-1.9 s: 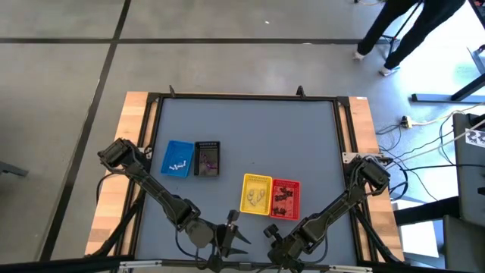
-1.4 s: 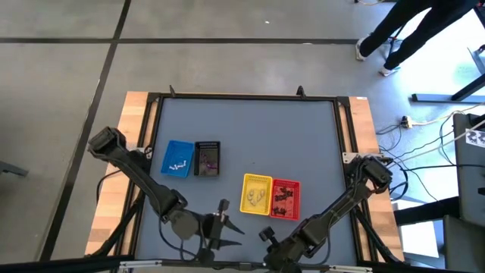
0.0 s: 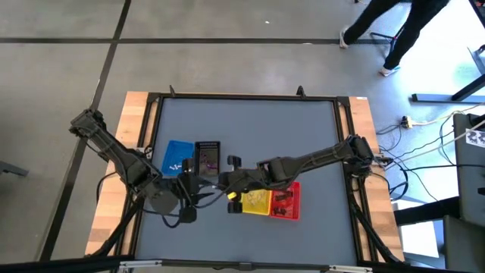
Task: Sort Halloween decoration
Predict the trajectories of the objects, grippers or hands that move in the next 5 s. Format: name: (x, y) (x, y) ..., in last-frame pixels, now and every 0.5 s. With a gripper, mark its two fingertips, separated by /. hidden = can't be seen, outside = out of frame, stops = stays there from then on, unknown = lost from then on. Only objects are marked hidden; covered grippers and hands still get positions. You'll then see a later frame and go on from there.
robot's left gripper: (213, 184)/(213, 193) (212, 190)/(211, 198) (208, 188)/(208, 196) (208, 189)/(208, 197) (208, 190)/(207, 197) (208, 192)/(208, 195) (208, 193)/(208, 194) (208, 193)/(208, 194) (208, 193)/(207, 194) (187, 176)/(187, 176) (175, 162)/(175, 163)
robot's right gripper: (217, 188)/(217, 187) (210, 188)/(210, 187) (209, 194)/(209, 192) (209, 193)/(209, 192) (210, 193)/(210, 192) (209, 194)/(209, 192) (209, 194)/(209, 192) (209, 194)/(209, 192) (210, 198)/(209, 188) (217, 195)/(217, 186) (219, 197)/(218, 188)

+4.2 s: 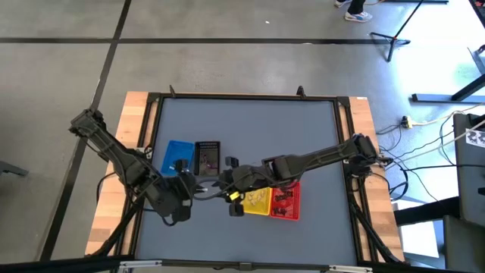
robot's left gripper: (203, 190)/(203, 190) (179, 168)/(179, 168) (173, 160)/(174, 161) (175, 157)/(177, 161) (197, 156)/(198, 157) (199, 127)/(199, 127) (174, 116)/(174, 116) (183, 136)/(183, 136) (182, 135)/(182, 135) (179, 137)/(179, 137) (180, 140)/(180, 140)
robot's right gripper: (213, 196)/(212, 187) (219, 197)/(218, 188) (219, 197)/(218, 188) (219, 196)/(218, 187) (225, 184)/(224, 181) (254, 159)/(254, 159) (300, 144)/(300, 143) (295, 158)/(295, 157) (285, 151)/(285, 151) (276, 145)/(276, 145) (274, 148)/(274, 148)

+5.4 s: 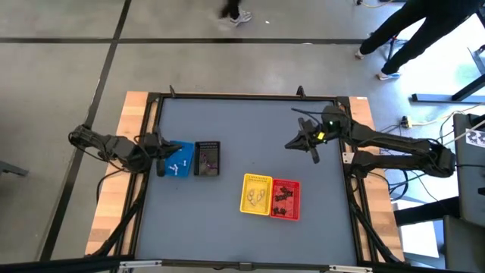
robot's left gripper: (183, 146)/(183, 146) (188, 144)/(188, 144) (190, 143)/(190, 143) (191, 141)/(191, 141) (191, 140)/(191, 140) (191, 139)/(191, 139) (190, 135)/(190, 135) stops
robot's right gripper: (284, 147)/(284, 147) (296, 145)/(296, 145) (301, 148)/(301, 148) (306, 152)/(306, 152) (310, 153)/(310, 153) (306, 144)/(306, 144) (306, 140)/(306, 140) (306, 136)/(306, 136) (304, 138)/(304, 138) (306, 139)/(306, 139) (304, 155)/(304, 155)

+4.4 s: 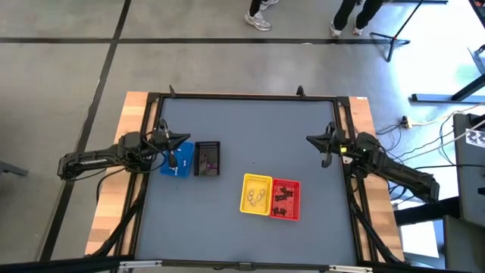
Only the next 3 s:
robot's right gripper: (306, 138)/(306, 138) (304, 153)/(304, 153) stops

